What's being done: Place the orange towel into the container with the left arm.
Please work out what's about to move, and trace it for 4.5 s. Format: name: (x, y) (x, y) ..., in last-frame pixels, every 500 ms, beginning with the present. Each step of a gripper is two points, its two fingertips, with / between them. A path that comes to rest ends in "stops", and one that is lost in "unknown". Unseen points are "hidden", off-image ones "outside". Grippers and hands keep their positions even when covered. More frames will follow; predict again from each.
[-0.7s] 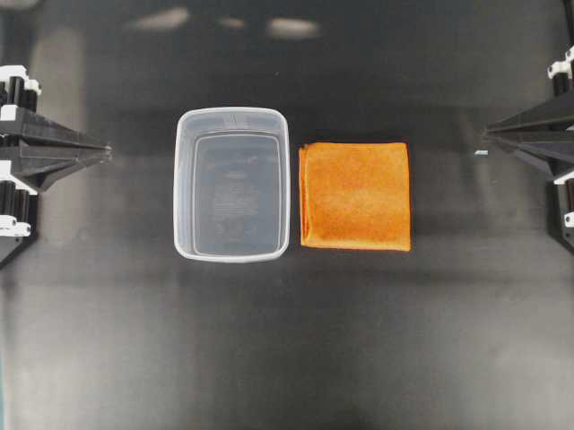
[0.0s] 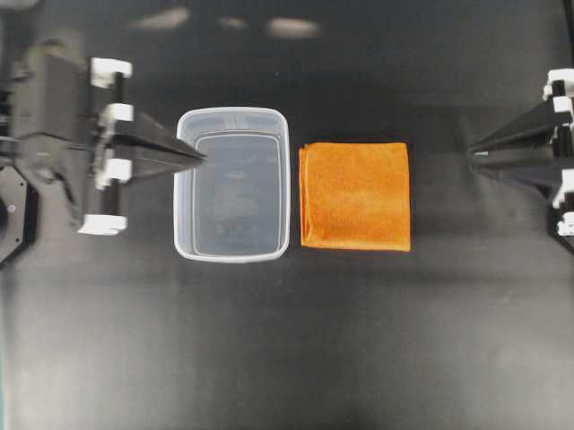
orange towel: (354, 196) (354, 196) (354, 196) (354, 196) (355, 198) (354, 187) (342, 167) (304, 175) (266, 183) (236, 190)
robot's left gripper: (203, 154)/(203, 160) (292, 150)/(292, 163) (350, 149)/(345, 212) (352, 165)/(349, 221) (348, 173)/(345, 223) (348, 205)/(347, 213) (300, 153)/(299, 164) (210, 152)/(210, 162) (218, 147)/(216, 183) (229, 124)/(227, 190)
robot's right gripper: (478, 178)/(474, 141) (502, 186)/(493, 117) (515, 181)/(505, 110) (519, 179)/(508, 107) (519, 178)/(508, 106) stops

